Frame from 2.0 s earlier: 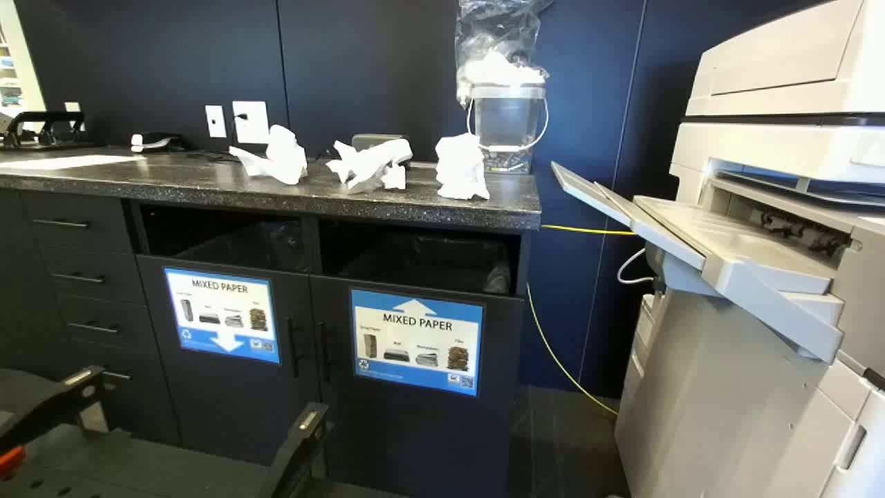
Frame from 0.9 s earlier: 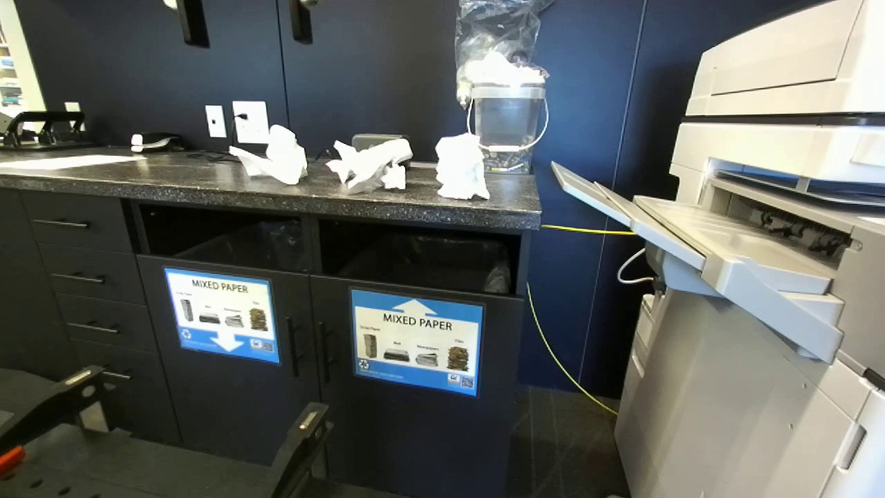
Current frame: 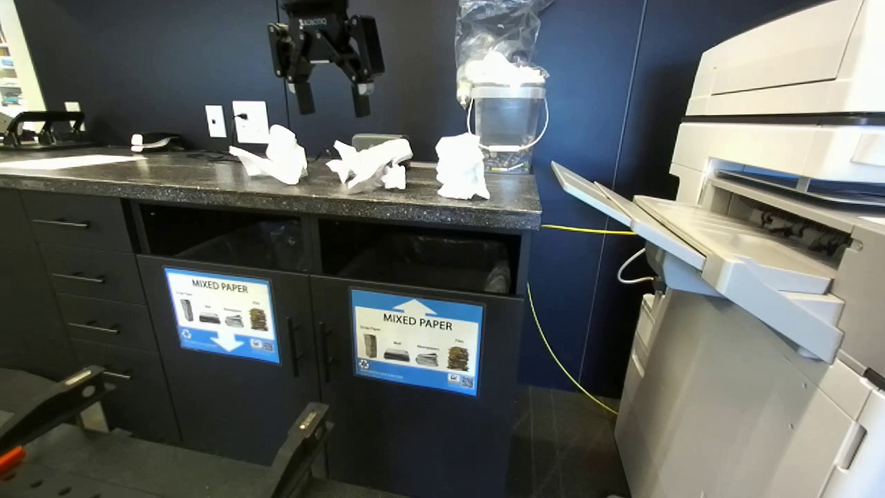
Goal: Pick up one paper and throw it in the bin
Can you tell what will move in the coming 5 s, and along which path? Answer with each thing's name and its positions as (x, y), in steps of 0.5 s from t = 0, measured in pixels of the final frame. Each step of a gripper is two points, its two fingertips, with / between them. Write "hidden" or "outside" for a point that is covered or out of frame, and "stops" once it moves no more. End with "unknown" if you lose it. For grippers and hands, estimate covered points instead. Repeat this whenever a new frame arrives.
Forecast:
gripper: (365, 115)/(313, 114) (419, 130)/(379, 126) (464, 145)/(432, 137) (487, 162)/(457, 154) (491, 165)/(461, 159) (495, 163)/(465, 159) (497, 168)/(468, 165) (499, 169)/(470, 166) (499, 170)/(471, 167) (490, 174)/(479, 173) (486, 175)/(482, 174)

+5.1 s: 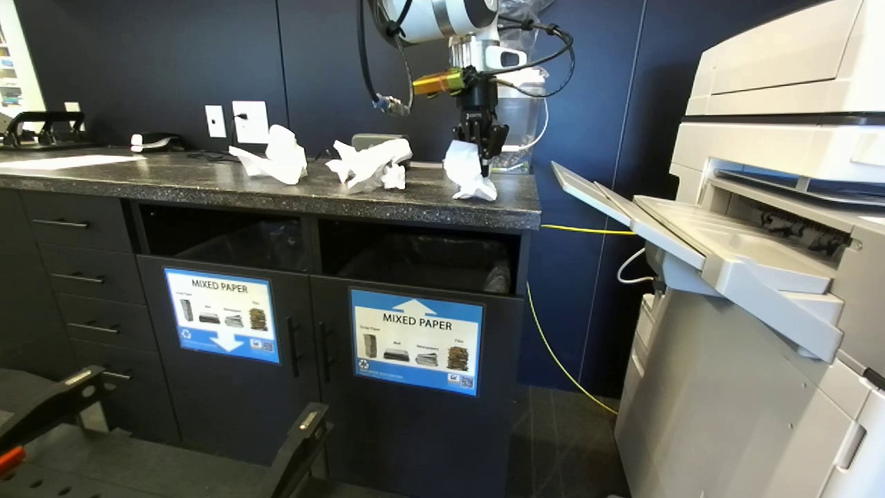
crumpled white paper: (469, 172) (446, 170) (423, 168) (376, 188) (313, 222) (268, 249) (296, 251) (323, 254) (342, 281) (355, 320) (375, 319)
gripper: (486, 177)/(481, 176) (480, 182)/(474, 181) (457, 168)/(449, 168) (384, 184)/(375, 182) (312, 239)/(302, 236) (281, 245)/(272, 242) (284, 244)/(274, 242) (321, 230)/(312, 229) (335, 278)/(327, 278) (340, 329)/(332, 330) (386, 311)/(380, 310)

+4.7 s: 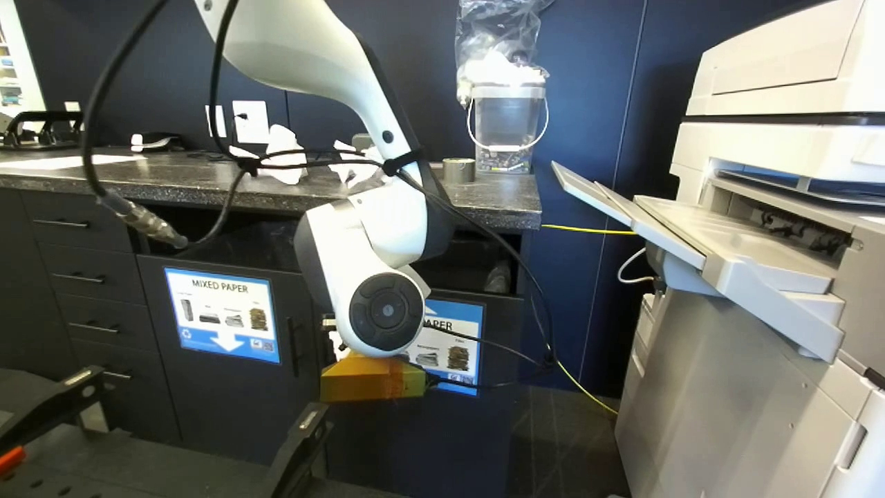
crumpled white paper: (359, 329) (382, 315) hidden hidden hidden hidden hidden hidden hidden hidden hidden
gripper: (360, 327)/(352, 327) (396, 304)/(389, 302) (404, 283)/(398, 280) (403, 260)/(397, 258) (399, 238)/(393, 236) (396, 245)/(390, 242) (373, 255)/(368, 252) (364, 255)/(359, 252) (370, 257)/(365, 254) (376, 259)/(367, 255) (389, 264)/(360, 254)

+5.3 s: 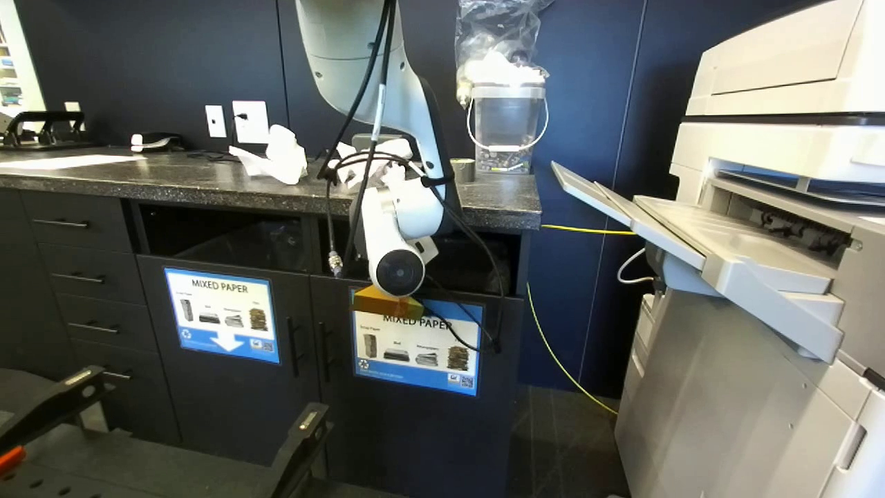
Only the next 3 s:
gripper: (403, 263)/(367, 256) (415, 261)/(378, 259) (437, 248)/(397, 250) (427, 246)/(381, 255) (352, 208)/(296, 226) (346, 128)/(288, 146) (356, 84)/(299, 101)

